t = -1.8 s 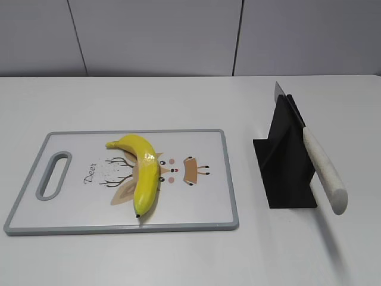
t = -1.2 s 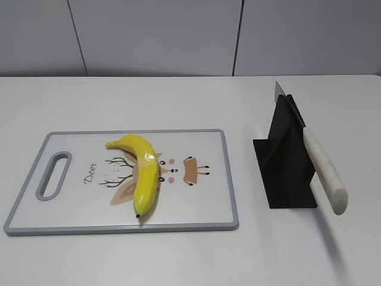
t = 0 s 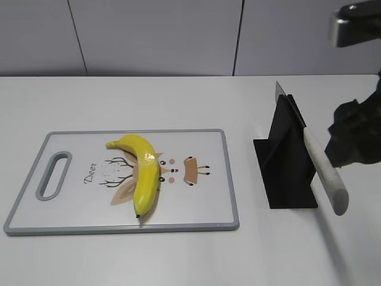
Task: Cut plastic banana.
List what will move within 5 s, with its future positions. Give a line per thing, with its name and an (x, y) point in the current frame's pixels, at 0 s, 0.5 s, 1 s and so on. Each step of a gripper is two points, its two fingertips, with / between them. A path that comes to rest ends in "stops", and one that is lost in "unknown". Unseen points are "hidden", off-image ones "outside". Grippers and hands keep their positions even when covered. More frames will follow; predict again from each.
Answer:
white-handled kitchen knife: (308, 144) (308, 144) (309, 142) (313, 139) (320, 133) (345, 108) (355, 73) (295, 64) (225, 78) (155, 92) (150, 89)
robot's left gripper: outside outside outside outside outside outside outside outside outside/(8, 76) (82, 71)/(80, 110) (87, 96)/(83, 124)
robot's right gripper: (338, 145)/outside (308, 174)/(348, 163) (299, 185)/(336, 177) (315, 188)/(328, 186) (324, 173)/(337, 171) (368, 134)/outside outside (313, 82)/(322, 74) (236, 73)/(240, 64) (206, 95)/(205, 86) (201, 94)/(200, 85)

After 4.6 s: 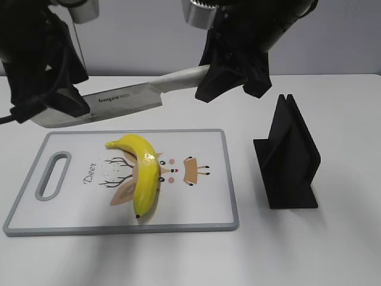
white-handled kitchen knife: (147, 94) (150, 88) (164, 102) (175, 151) (173, 113) (170, 71) (174, 71) (186, 73) (226, 47) (272, 62) (306, 82)
robot's left gripper: (86, 78)/(83, 116) (85, 98)/(82, 122) (94, 115)/(94, 115) (120, 165)/(120, 165) (119, 155)/(119, 155) (96, 81)/(96, 81) (98, 63)/(100, 87) outside/(45, 24) outside outside outside
robot's right gripper: (205, 97)/(203, 89) (203, 94)/(201, 85) (210, 104)/(209, 97) (224, 170)/(224, 164) (226, 160)/(226, 153) (226, 92)/(226, 84) (225, 92)/(225, 84) (225, 88)/(226, 81) (245, 50)/(253, 46) (280, 68)/(290, 65) (330, 114)/(342, 114)

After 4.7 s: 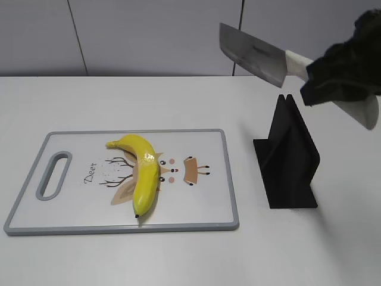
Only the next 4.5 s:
white-handled kitchen knife: (297, 73) (313, 90) (327, 106) (313, 126) (308, 132) (305, 136) stops
robot's right gripper: (306, 92)/(316, 90) (343, 119)/(356, 119) (331, 125)/(343, 125) (312, 144)/(323, 144) (292, 154)/(334, 155) (340, 150)/outside outside outside outside outside

